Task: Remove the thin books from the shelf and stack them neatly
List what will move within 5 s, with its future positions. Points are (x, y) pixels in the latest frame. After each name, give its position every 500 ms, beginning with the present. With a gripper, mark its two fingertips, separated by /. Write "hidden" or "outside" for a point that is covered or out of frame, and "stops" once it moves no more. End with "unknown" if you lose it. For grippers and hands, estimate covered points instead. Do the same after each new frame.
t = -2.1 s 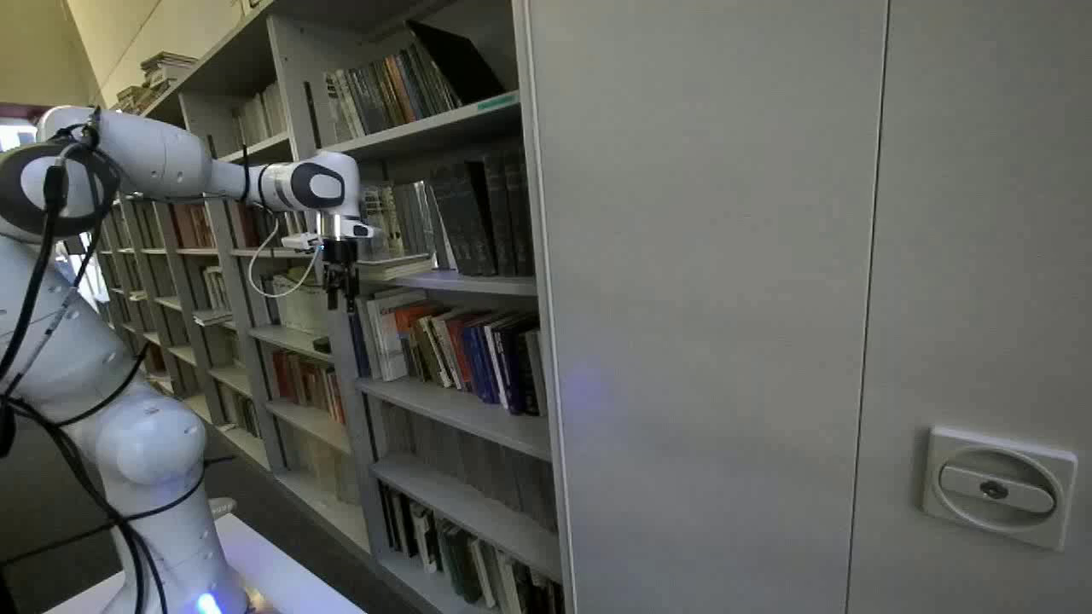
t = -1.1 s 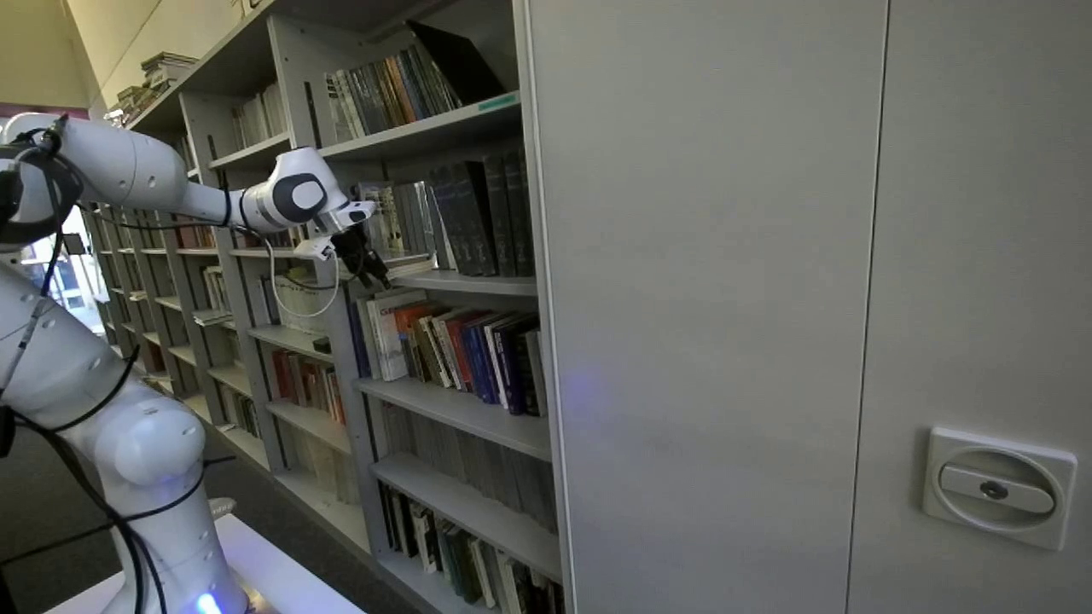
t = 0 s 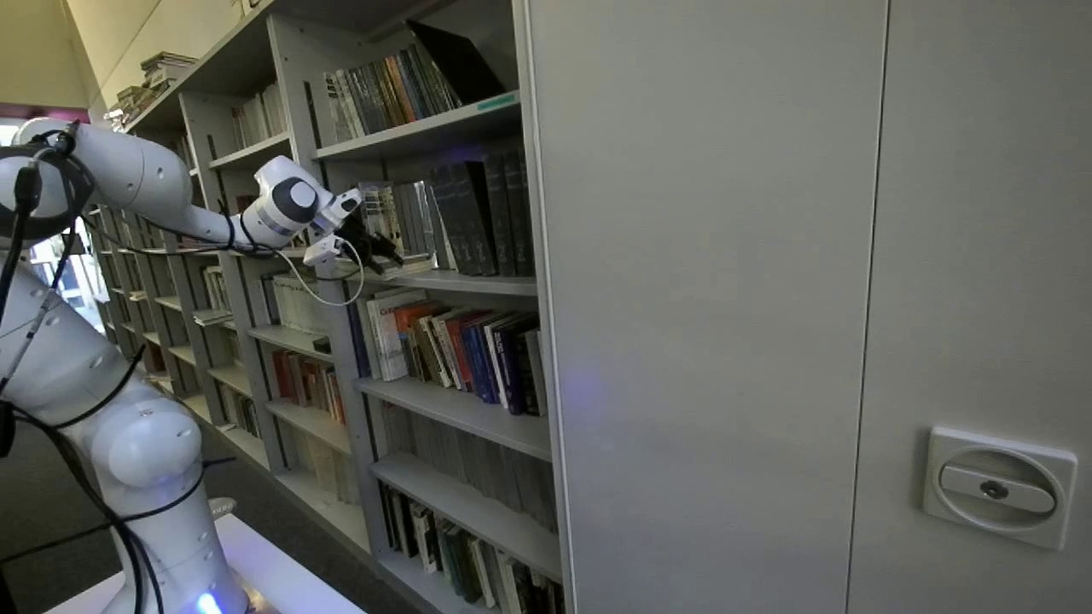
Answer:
gripper: (403, 263)/(384, 270) (412, 239)/(396, 248) (416, 234)/(402, 241) (410, 228)/(397, 238) (409, 228)/(400, 235) (418, 236)/(415, 239) (437, 236)/(433, 240) (447, 240)/(443, 243) (451, 238)/(447, 241) stops

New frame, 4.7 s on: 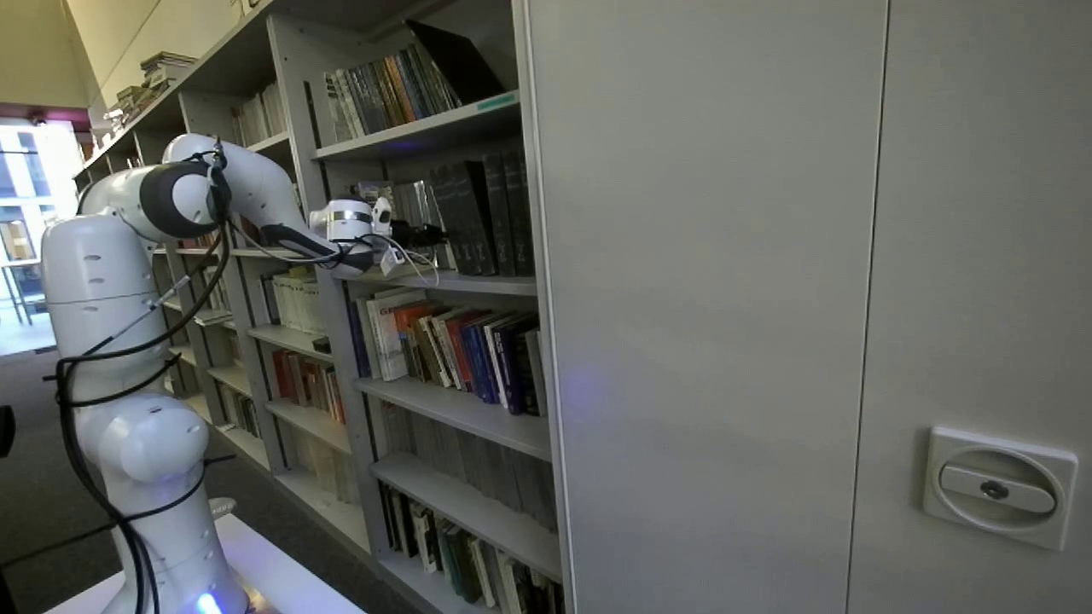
gripper: (454, 236)/(450, 239) (456, 235)/(452, 239) (456, 234)/(452, 238) (459, 234)/(458, 235) (458, 234)/(457, 235) (438, 232)/(437, 233) (421, 227)/(420, 228) (418, 225)/(410, 229) (417, 233)/(403, 241) (425, 228)/(411, 236) (434, 226)/(420, 233)

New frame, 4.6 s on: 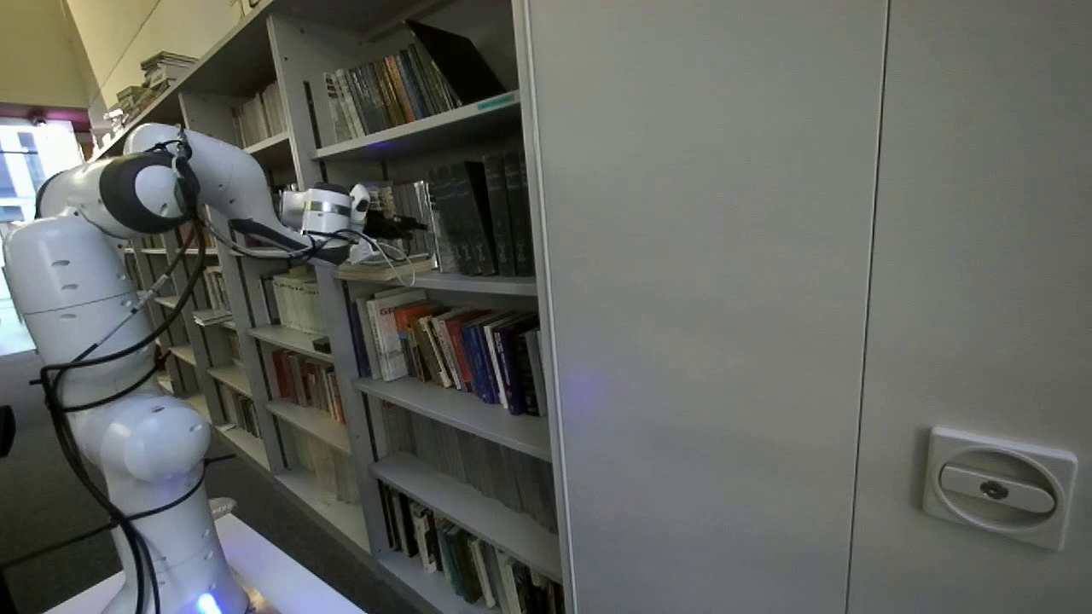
thin white booklet: (439, 225) (440, 225) (441, 225) (442, 225) (442, 225) (432, 225) (419, 212) (402, 186) (390, 171) (370, 157) (364, 158)
gripper: (427, 228)/(413, 235) (436, 225)/(423, 233) (445, 224)/(436, 230) (445, 227)/(443, 228) (444, 226)/(443, 227) (428, 227)/(427, 228) (413, 218)/(412, 219) (396, 182)/(396, 183) (389, 166)/(389, 168) (363, 148)/(364, 150) (337, 157)/(338, 159)

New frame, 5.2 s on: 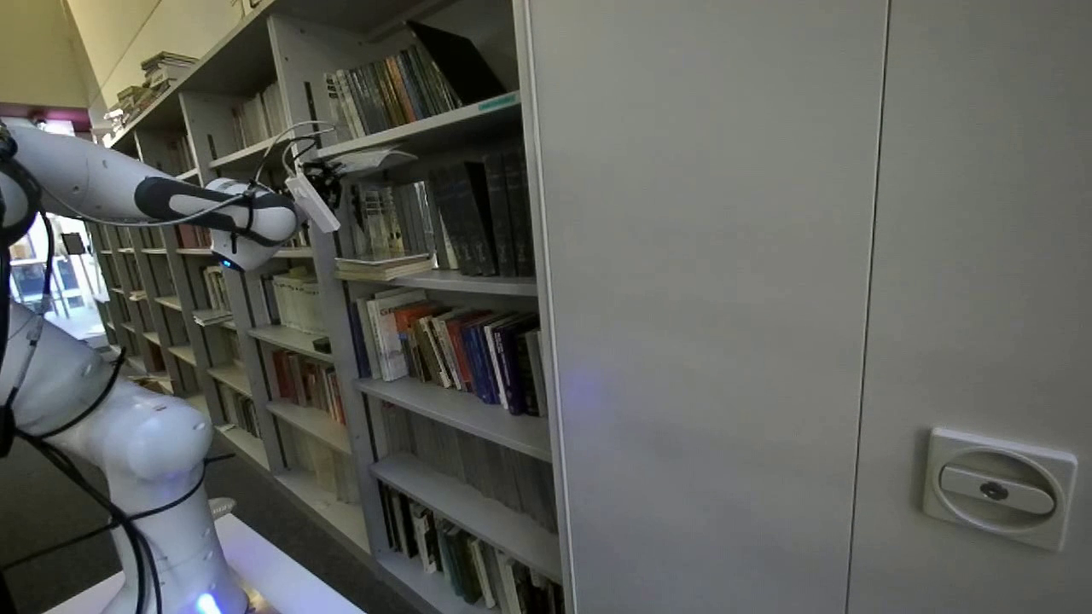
thin white booklet: (365, 162) (381, 176) (396, 189) (395, 207) (379, 218) (381, 232) (383, 245) (384, 257) (364, 248) stops
gripper: (343, 165)/(345, 168) (369, 183)/(371, 186) (375, 200)/(376, 202) (372, 214)/(373, 216) (354, 216)/(355, 219) (350, 225)/(351, 227) (369, 250)/(369, 252) (359, 249)/(359, 252) (334, 237)/(334, 240) stops

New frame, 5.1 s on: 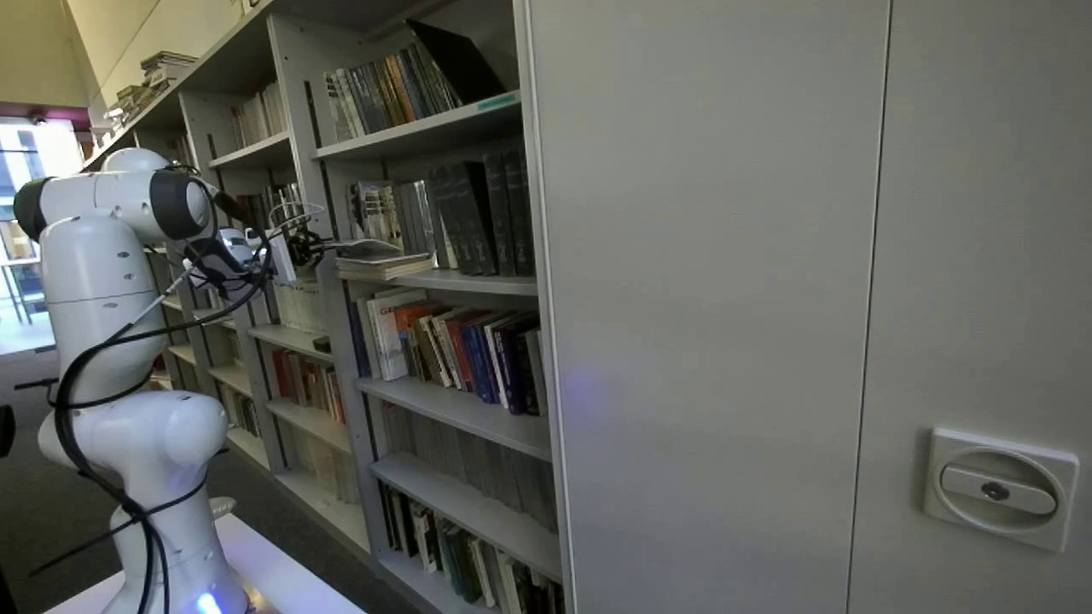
thin white booklet: (363, 247) (371, 240) (379, 233) (386, 227) (385, 234) (380, 248) (380, 251) stops
gripper: (335, 240)/(336, 242) (341, 230)/(342, 232) (357, 220)/(357, 222) (361, 219)/(361, 221) (359, 217)/(363, 226) (351, 212)/(360, 237) (350, 217)/(358, 245) (343, 210)/(351, 240) (340, 211)/(345, 242) (345, 251)/(334, 281) (326, 283)/(311, 297)

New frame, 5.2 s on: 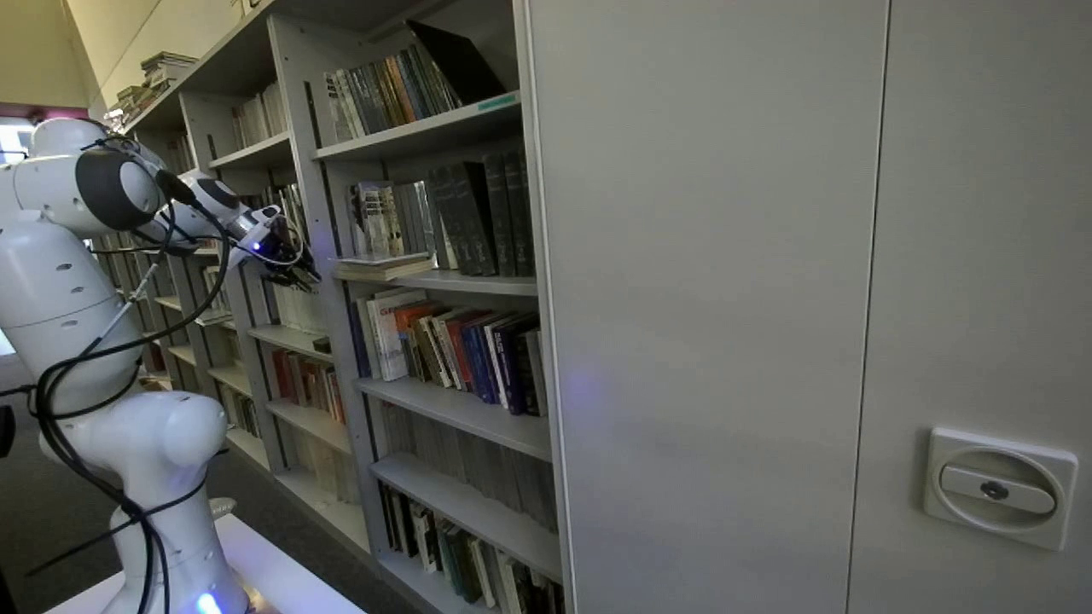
gripper: (322, 279)/(313, 288) (312, 297)/(312, 297) (301, 305)/(294, 307) (303, 300)/(291, 304) (299, 299)/(277, 305) (293, 300)/(287, 301) (303, 295)/(303, 295) (322, 282)/(322, 282) (330, 277)/(322, 279) (345, 276)/(331, 280) (348, 276)/(348, 276)

